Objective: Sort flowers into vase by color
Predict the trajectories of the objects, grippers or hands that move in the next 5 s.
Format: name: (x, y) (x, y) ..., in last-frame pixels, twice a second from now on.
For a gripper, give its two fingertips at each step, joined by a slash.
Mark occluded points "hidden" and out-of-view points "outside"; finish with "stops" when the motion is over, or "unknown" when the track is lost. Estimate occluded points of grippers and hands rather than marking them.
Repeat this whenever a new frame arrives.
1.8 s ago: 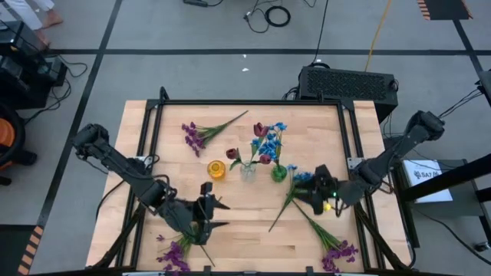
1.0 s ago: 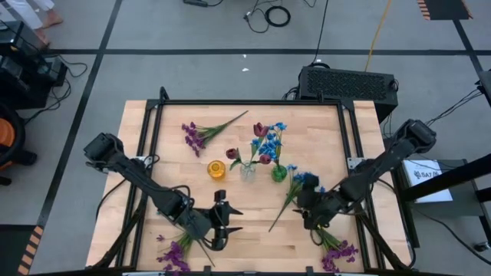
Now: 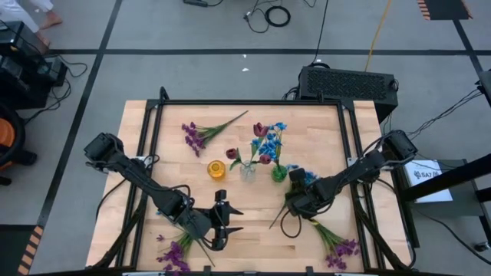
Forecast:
blue flower bunch: (299, 189) (299, 192) (301, 199) (302, 199) (302, 199) (302, 199) (302, 199) (302, 199) (290, 216) (280, 204) (294, 195)
robot's left gripper: (243, 214)/(243, 228) (251, 213)/(251, 226) (254, 206)/(256, 218) (259, 202)/(260, 215) (260, 200)/(262, 213) (261, 204)/(261, 209) (261, 205)/(262, 208) (261, 205)/(261, 207) (245, 210)/(245, 211) (215, 198)/(215, 200) (232, 193)/(232, 195)
robot's right gripper: (295, 195)/(293, 189) (295, 194)/(295, 194) (296, 199)/(296, 199) (296, 200)/(295, 200) (296, 200)/(295, 200) (296, 200)/(296, 200) (296, 200)/(296, 200) (296, 201)/(296, 198) (305, 200)/(306, 189) (304, 189)/(307, 178) (285, 194)/(284, 179)

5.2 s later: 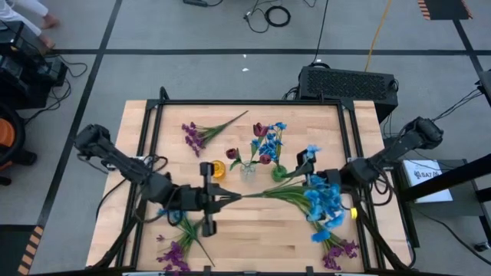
blue flower bunch: (305, 199) (311, 198) (317, 198) (322, 198) (322, 198) (331, 191) (326, 171) (315, 153) (309, 144) (304, 144) (300, 145)
robot's left gripper: (240, 196)/(240, 198) (256, 196)/(257, 198) (259, 194)/(259, 196) (259, 196)/(259, 197) (260, 194)/(260, 196) (255, 181)/(260, 198) (234, 186)/(239, 203) (225, 203)/(229, 221) stops
robot's right gripper: (284, 194)/(281, 177) (300, 204)/(294, 182) (300, 207)/(295, 189) (294, 197)/(292, 190) (292, 194)/(292, 193) (303, 187)/(303, 187) (303, 171)/(303, 171) (298, 149)/(298, 149) (295, 148)/(296, 148) (294, 148)/(294, 148) (290, 149)/(291, 148)

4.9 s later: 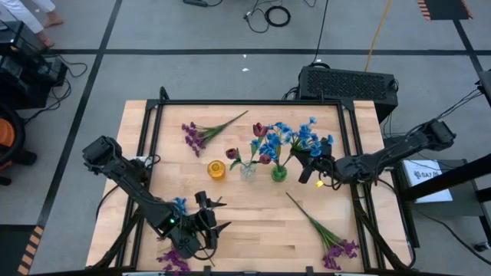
robot's left gripper: (227, 205)/(231, 222) (227, 204)/(231, 222) (227, 204)/(231, 221) (224, 202)/(229, 218) (224, 202)/(229, 218) (225, 202)/(229, 219) (224, 203)/(229, 219) (224, 203)/(229, 219) (224, 202)/(228, 218) (214, 218)/(214, 235) (196, 231)/(189, 246)
robot's right gripper: (291, 149)/(291, 148) (288, 151)/(289, 150) (285, 154)/(287, 152) (283, 159)/(290, 149) (294, 156)/(300, 145) (298, 162)/(304, 150) (299, 161)/(304, 152) (297, 155)/(298, 155) (294, 155)/(295, 154) (298, 172)/(298, 171) (299, 177)/(299, 175)

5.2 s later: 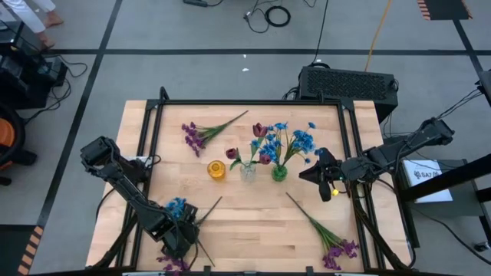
blue flower bunch: (181, 224) (179, 219) (175, 213) (178, 205) (182, 199) (185, 198) (186, 199) (186, 199) (186, 199) (186, 199) (201, 188)
robot's left gripper: (194, 224)/(187, 239) (190, 219)/(187, 226) (186, 211)/(186, 212) (191, 202)/(191, 203) (200, 194)/(200, 195) (202, 194)/(202, 195) (204, 196)/(204, 197) (205, 195)/(205, 196) (205, 195)/(205, 196) (205, 194)/(205, 195) (211, 188)/(211, 199)
robot's right gripper: (299, 177)/(299, 175) (299, 176)/(299, 175) (298, 171)/(298, 169) (291, 176)/(291, 174) (257, 208)/(258, 197) (240, 206)/(241, 196) (238, 199)/(239, 192) (237, 197)/(237, 197) (235, 202)/(236, 198) (236, 200)/(236, 199) (243, 196)/(243, 196)

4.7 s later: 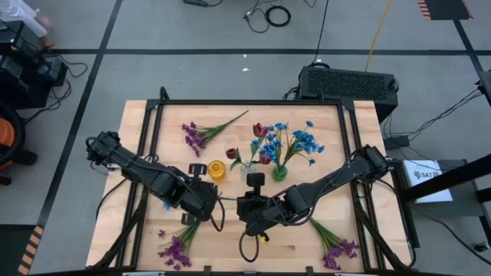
blue flower bunch: (187, 197) (209, 182) (239, 162) (239, 150) (226, 156) (255, 144) (274, 158) (285, 168) (268, 172) (244, 175) (237, 172)
robot's left gripper: (207, 192)/(206, 196) (210, 186)/(210, 199) (189, 191)/(193, 205) (214, 198)/(218, 210) (267, 226)/(267, 240) (299, 225)/(298, 239) (309, 224)/(308, 238) (307, 178)/(310, 193) (282, 164)/(284, 179) (263, 172)/(262, 186) (263, 170)/(263, 183)
robot's right gripper: (238, 199)/(238, 199) (256, 189)/(256, 189) (293, 183)/(293, 183) (294, 180)/(294, 180) (292, 171)/(292, 171) (306, 163)/(306, 163) (320, 169)/(320, 169) (315, 185)/(315, 185) (308, 187)/(308, 187) (277, 182)/(277, 182) (271, 181)/(271, 181)

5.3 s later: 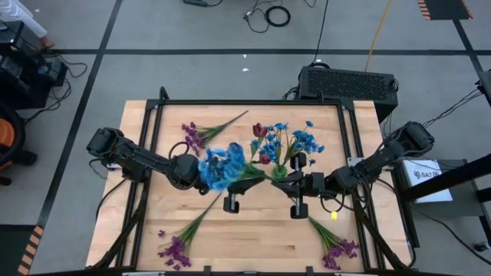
blue flower bunch: (233, 169) (235, 171) (243, 184) (236, 202) (240, 204) (244, 203) (249, 202) (271, 195) (287, 183) (288, 170) (285, 169)
robot's left gripper: (263, 174)/(263, 180) (255, 181)/(255, 182) (246, 196)/(245, 197) (241, 207)/(241, 209) (240, 207)/(240, 209) (241, 206)/(241, 207) (242, 204)/(241, 207) (237, 199)/(232, 215) (232, 195)/(228, 212) (233, 190)/(230, 206) (234, 188)/(231, 204)
robot's right gripper: (272, 181)/(272, 181) (274, 187)/(273, 180) (261, 196)/(260, 182) (240, 209)/(239, 195) (239, 209)/(239, 195) (236, 205)/(236, 201) (236, 203)/(236, 203) (256, 205)/(256, 204) (284, 176)/(284, 176) (284, 168)/(284, 167) (281, 165)/(281, 164)

